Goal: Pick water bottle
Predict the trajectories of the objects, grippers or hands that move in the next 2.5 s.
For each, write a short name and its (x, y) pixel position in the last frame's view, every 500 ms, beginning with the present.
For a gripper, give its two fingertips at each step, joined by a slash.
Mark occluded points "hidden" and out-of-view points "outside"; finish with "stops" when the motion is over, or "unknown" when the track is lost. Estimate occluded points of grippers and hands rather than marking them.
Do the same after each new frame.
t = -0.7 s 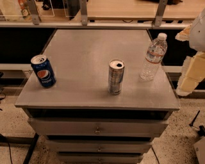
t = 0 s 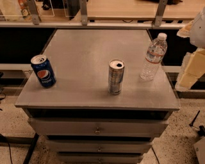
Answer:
clear plastic water bottle: (154, 58) (154, 58) (154, 58) (153, 58) (151, 57) (150, 57)
robot gripper: (180, 89)/(178, 34) (170, 77)/(176, 29) (159, 69)/(168, 28) (150, 62)/(159, 29) (146, 56)/(152, 33) (143, 52)/(146, 35)

